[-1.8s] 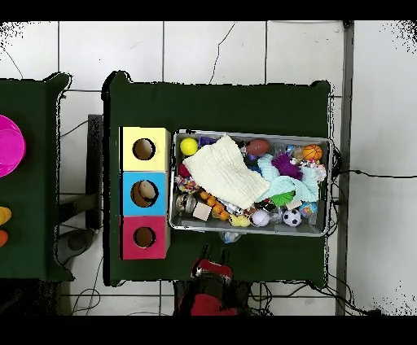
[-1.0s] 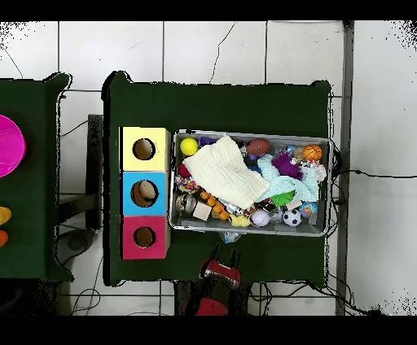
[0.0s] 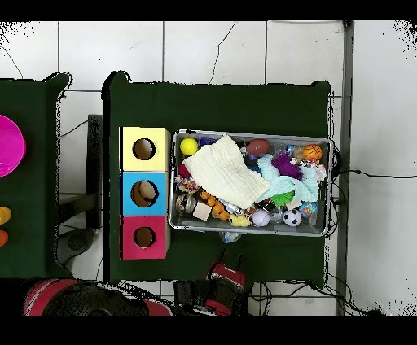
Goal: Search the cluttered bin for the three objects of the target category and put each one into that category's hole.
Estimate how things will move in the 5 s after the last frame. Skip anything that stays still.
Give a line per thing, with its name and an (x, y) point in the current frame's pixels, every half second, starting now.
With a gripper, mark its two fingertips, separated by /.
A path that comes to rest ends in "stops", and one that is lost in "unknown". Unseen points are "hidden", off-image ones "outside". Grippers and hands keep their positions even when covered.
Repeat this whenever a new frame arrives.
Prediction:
robot gripper: (223, 247)/(242, 255) (230, 241)/(247, 248) (232, 234)/(250, 241) (230, 233)/(248, 239) (227, 231)/(245, 236) (226, 230)/(244, 234) (224, 231)/(243, 234) (219, 235)/(237, 237) (214, 239)/(233, 239) (214, 235)/(233, 234) (219, 236)/(238, 236)

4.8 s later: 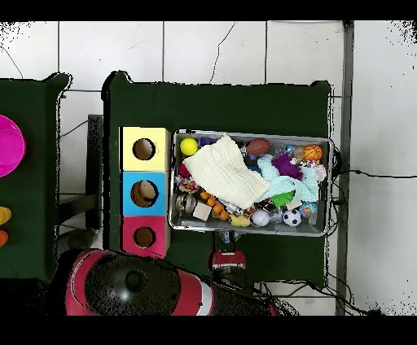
clear plastic bottle: (229, 234) (229, 234) (229, 234) (229, 234) (229, 234) (229, 234) (229, 234) (230, 233) (230, 230) (227, 227) (222, 227)
robot gripper: (214, 232)/(233, 231) (227, 244)/(246, 246) (240, 257)/(257, 263) (238, 258)/(255, 264) (233, 257)/(251, 262) (228, 254)/(247, 257) (226, 253)/(244, 255) (226, 248)/(244, 251) (226, 239)/(245, 242) (225, 233)/(243, 236) (224, 229)/(242, 232)

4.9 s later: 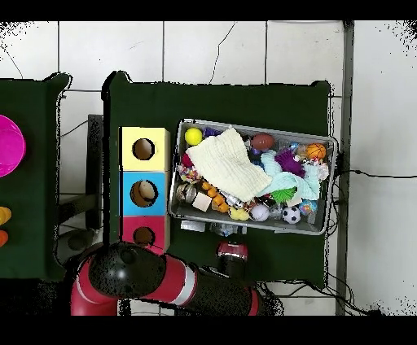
clear plastic bottle: (222, 227) (225, 228) (225, 229) (226, 233) (226, 233) (226, 233) (226, 233) (230, 233) (232, 233) (234, 235) (238, 239)
robot gripper: (224, 229)/(242, 232) (223, 229)/(242, 232) (223, 231)/(241, 234) (225, 242)/(243, 247) (229, 255)/(244, 264) (227, 252)/(242, 259) (220, 235)/(234, 240) (220, 231)/(233, 235) (220, 229)/(234, 234) (221, 231)/(236, 237) (223, 233)/(239, 240)

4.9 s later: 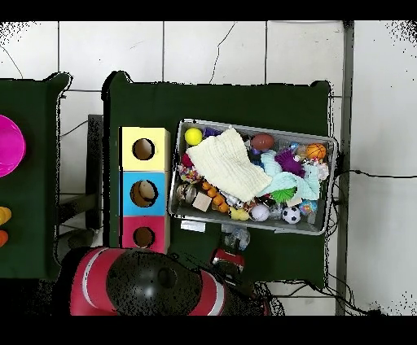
clear plastic bottle: (237, 238) (241, 241) (242, 243) (245, 247) (247, 251) stops
robot gripper: (223, 233)/(238, 240) (225, 235)/(241, 242) (226, 236)/(242, 244) (230, 239)/(245, 248) (233, 242)/(247, 252) (234, 243)/(248, 254) (234, 244)/(248, 254) (231, 243)/(245, 253) (224, 242)/(239, 250) (220, 242)/(236, 250) (224, 245)/(239, 255)

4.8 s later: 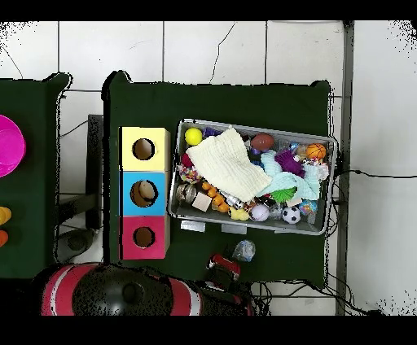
clear plastic bottle: (244, 251) (249, 254) (251, 257) (251, 257) (251, 257) (251, 257) (251, 257) (251, 257) (253, 258) (256, 259) (258, 260)
robot gripper: (222, 243)/(238, 253) (229, 250)/(243, 262) (232, 255)/(246, 268) (230, 255)/(244, 268) (230, 255)/(244, 268) (230, 255)/(244, 268) (230, 254)/(244, 267) (231, 255)/(245, 268) (236, 259)/(250, 271) (244, 264)/(257, 276) (249, 265)/(262, 277)

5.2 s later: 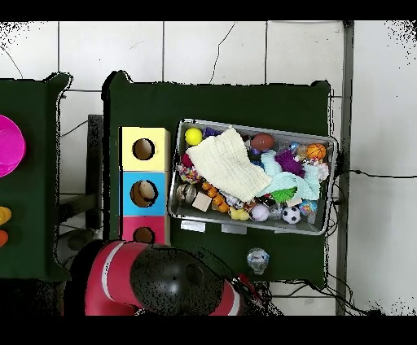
clear plastic bottle: (258, 260) (258, 260) (258, 247) stops
robot gripper: (250, 265)/(262, 277) (246, 263)/(259, 276) (229, 243)/(246, 251) (230, 240)/(247, 249) (234, 245)/(250, 254) (238, 249)/(253, 260) (239, 251)/(253, 263) (239, 258)/(253, 270) (242, 265)/(255, 277) (245, 264)/(259, 277) (244, 251)/(259, 263)

